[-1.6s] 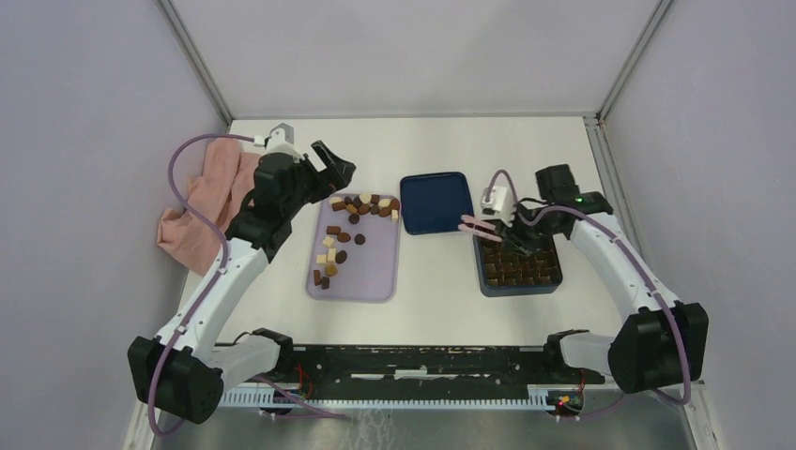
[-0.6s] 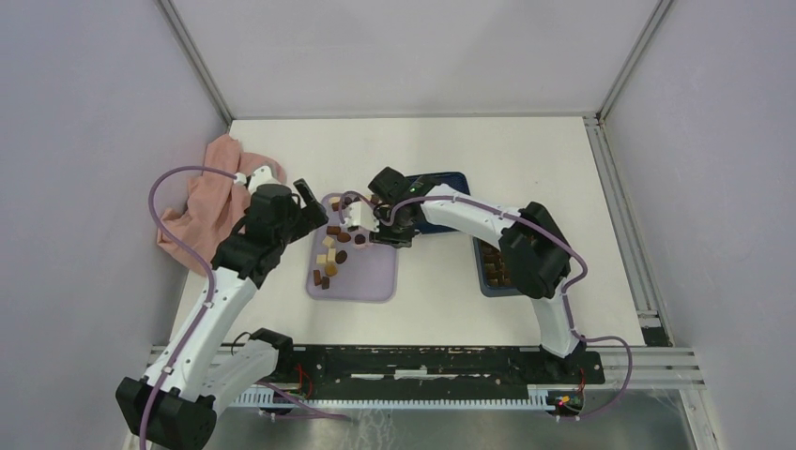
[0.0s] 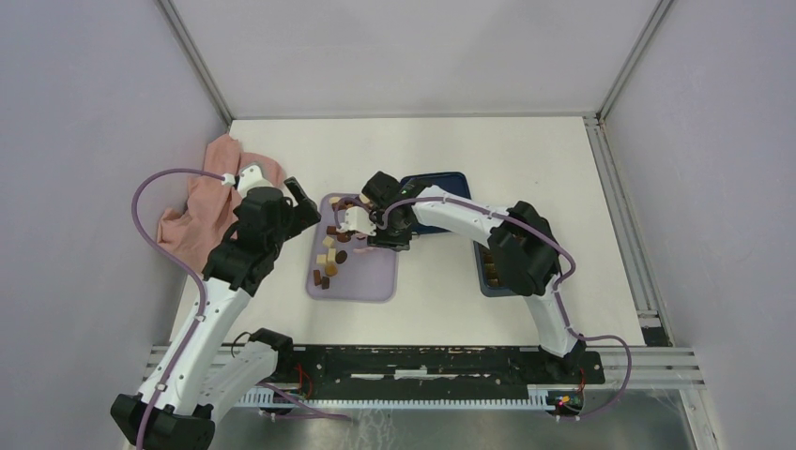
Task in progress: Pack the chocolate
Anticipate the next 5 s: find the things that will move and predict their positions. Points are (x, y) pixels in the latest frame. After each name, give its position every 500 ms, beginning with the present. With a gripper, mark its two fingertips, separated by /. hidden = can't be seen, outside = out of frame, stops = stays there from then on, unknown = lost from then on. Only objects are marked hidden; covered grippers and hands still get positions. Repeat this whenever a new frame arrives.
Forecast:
robot's left gripper: (280, 220)/(312, 204) (280, 220)/(312, 204) (280, 220)/(312, 204) (281, 220)/(313, 204) (281, 220)/(313, 204) (281, 221)/(313, 204) (281, 221)/(313, 204) (281, 221)/(313, 204) (281, 224)/(313, 208) (306, 232)/(333, 215) (346, 200)/(359, 177)
robot's right gripper: (396, 249)/(396, 238) (397, 238)/(397, 227) (399, 244)/(399, 233) (397, 241)/(397, 230) (399, 239)/(399, 230) (411, 245)/(410, 237) (418, 250)/(418, 241) (410, 250)/(409, 238) (408, 247)/(408, 236) (408, 241)/(409, 231) (401, 216)/(403, 208)

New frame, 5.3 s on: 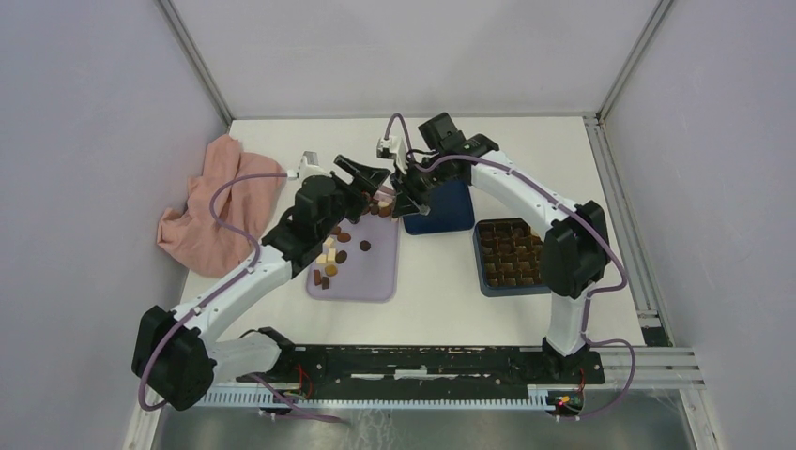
lavender tray: (354, 247) (354, 247) (354, 247) (354, 247) (354, 247) (354, 247) (354, 247) (354, 247) (360, 247) (368, 247) (371, 247)
oval dark chocolate: (341, 257) (341, 257) (341, 257) (341, 257) (341, 257) (341, 257) (341, 257) (341, 257) (346, 258) (355, 259) (357, 260)
round caramel chocolate: (331, 270) (331, 270) (331, 270) (331, 270) (331, 270) (331, 270) (331, 270) (331, 270) (337, 272) (348, 274) (351, 275)
robot's left gripper: (371, 193)/(386, 170) (379, 178)/(383, 169) (382, 180)/(385, 170) (381, 182)/(384, 171) (373, 203)/(382, 174) (317, 197)/(345, 177) (287, 240)/(303, 232) (295, 259)/(305, 254) (306, 268)/(311, 266) (319, 276)/(324, 274) (305, 261)/(318, 254)
robot's right gripper: (392, 214)/(394, 206) (391, 211)/(392, 204) (392, 212)/(393, 204) (390, 213)/(391, 205) (392, 211)/(394, 205) (414, 218)/(417, 210) (412, 244)/(412, 234) stops

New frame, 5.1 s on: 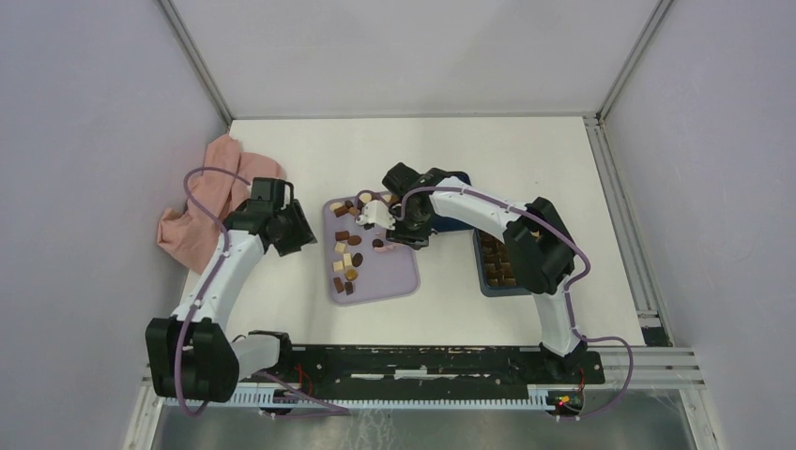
round dark chocolate: (377, 244) (377, 244) (377, 244) (377, 244) (379, 235) (424, 214) (501, 217) (526, 236) hidden hidden hidden
robot's left gripper: (301, 248)/(315, 240) (298, 228)/(313, 219) (296, 220)/(311, 210) (296, 219)/(310, 209) (292, 216)/(316, 198) (303, 198)/(324, 179) (315, 195)/(335, 176) (318, 194)/(338, 176) (316, 198)/(336, 180) (314, 200)/(335, 184) (306, 213)/(329, 196)
robot's right gripper: (415, 248)/(415, 237) (415, 248)/(414, 237) (414, 247)/(414, 238) (414, 249)/(414, 240) (421, 242)/(421, 234) (463, 232)/(464, 223) (533, 247)/(539, 240) (560, 268)/(566, 261) (555, 274)/(563, 265) (550, 254)/(557, 245) (470, 250)/(470, 238)

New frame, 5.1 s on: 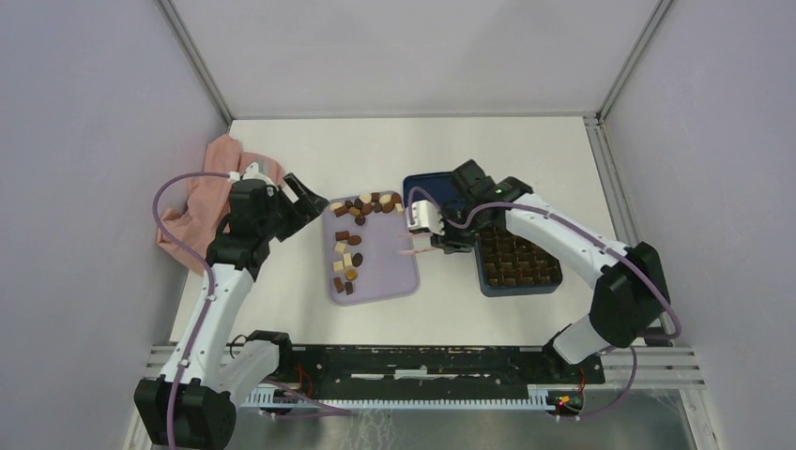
oval dark chocolate: (357, 260) (357, 260) (357, 260) (357, 260) (357, 261) (357, 262) (360, 264) (367, 259) (384, 245) (407, 227) (457, 224)
robot's left gripper: (302, 218)/(326, 201) (296, 235)/(319, 216) (294, 236)/(318, 217) (293, 236)/(317, 217) (293, 236)/(317, 217) (293, 236)/(317, 217) (293, 236)/(317, 217) (293, 235)/(317, 217) (295, 233)/(319, 215) (303, 221)/(325, 202) (317, 212)/(337, 194)
robot's right gripper: (445, 252)/(443, 240) (410, 255)/(406, 243) (400, 255)/(397, 243) (397, 258)/(394, 246) (398, 259)/(395, 248) (398, 261)/(395, 250) (399, 260)/(396, 251) (407, 258)/(405, 249) (414, 253)/(412, 244) (441, 238)/(441, 228) (505, 236)/(509, 227)

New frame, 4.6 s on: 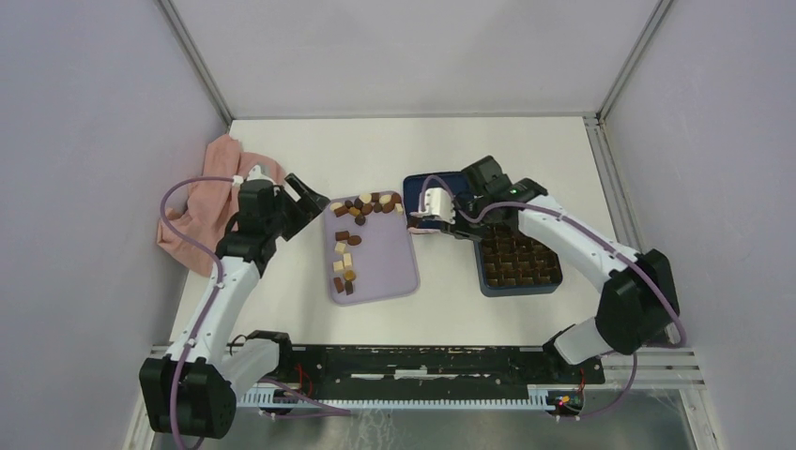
oval dark chocolate: (413, 223) (472, 224) (532, 226) (540, 240) (543, 246) (544, 246) (544, 246) hidden hidden hidden hidden
robot's left gripper: (306, 218)/(327, 200) (319, 207)/(339, 189) (332, 199)/(351, 183) (335, 197)/(355, 184) (335, 199)/(355, 187) (336, 199)/(357, 187) (316, 204)/(340, 190) (288, 195)/(316, 178) (281, 210)/(310, 191) (279, 216)/(307, 197) (278, 218)/(306, 199)
robot's right gripper: (456, 236)/(456, 226) (523, 238)/(528, 229) (565, 263)/(572, 255) (575, 274)/(581, 266) (576, 276)/(583, 267) (577, 262)/(585, 252) (515, 234)/(519, 221) (443, 254)/(441, 241) (404, 273)/(401, 260) (394, 273)/(391, 261) (394, 272)/(392, 261)

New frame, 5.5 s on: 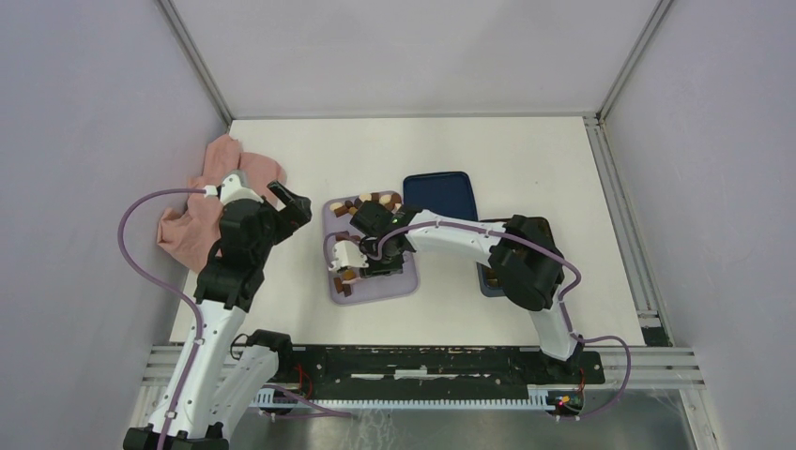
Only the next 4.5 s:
round caramel chocolate: (347, 276) (345, 274) (351, 265) (408, 229) (477, 233) (499, 254) (495, 260) (491, 264) stops
robot's left gripper: (277, 218)/(306, 199) (278, 219)/(306, 200) (279, 219)/(307, 200) (298, 207)/(325, 191) (312, 200)/(337, 185) (315, 201)/(340, 187) (314, 204)/(338, 190) (312, 205)/(336, 192) (311, 207)/(336, 193) (304, 213)/(330, 198)
robot's right gripper: (387, 273)/(384, 263) (388, 271)/(386, 263) (391, 268)/(389, 259) (449, 232)/(450, 223) (530, 254)/(533, 246) (542, 278)/(544, 270) (539, 277)/(540, 268) (536, 277)/(538, 264) (503, 252)/(504, 239) (450, 243)/(451, 232)

